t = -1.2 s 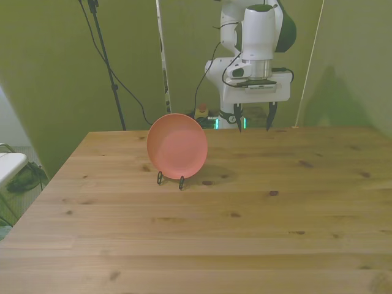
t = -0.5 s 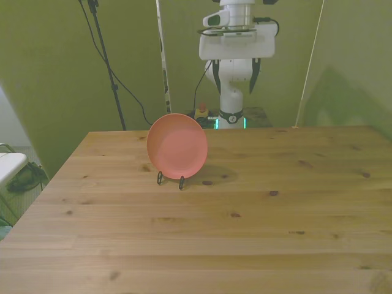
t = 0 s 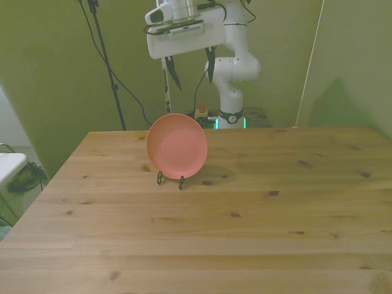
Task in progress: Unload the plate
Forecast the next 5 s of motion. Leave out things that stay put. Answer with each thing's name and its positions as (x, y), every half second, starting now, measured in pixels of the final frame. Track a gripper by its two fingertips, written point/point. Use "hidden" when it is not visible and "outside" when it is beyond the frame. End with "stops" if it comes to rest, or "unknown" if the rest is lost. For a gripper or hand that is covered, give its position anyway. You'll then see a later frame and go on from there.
pink plate: (178, 146) (178, 146) (178, 146) (178, 146) (178, 146) (178, 146) (178, 146) (178, 146) (176, 145) (167, 138) (158, 133)
black wire plate stand: (175, 160) (175, 160) (175, 160) (175, 160) (175, 160) (175, 160) (175, 160) (176, 160) (175, 159) (169, 160) (167, 162)
gripper: (182, 87)/(209, 81) (167, 82)/(194, 72) (156, 94)/(179, 79) (165, 106)/(182, 86) (168, 122)/(184, 100) (177, 123)/(190, 100) (177, 127)/(190, 104) (181, 123)/(188, 110) (176, 122)/(182, 112) (175, 111)/(175, 111) (176, 91)/(176, 91)

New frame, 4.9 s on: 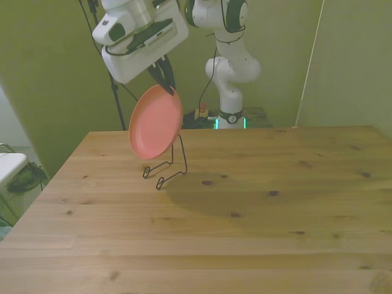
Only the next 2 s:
pink plate: (156, 122) (169, 179) (179, 224) (172, 222) (166, 221)
gripper: (172, 91)/(172, 91) (216, 144)/(216, 144) (216, 211)/(216, 211) (209, 212)/(209, 212) (205, 207)/(205, 207)

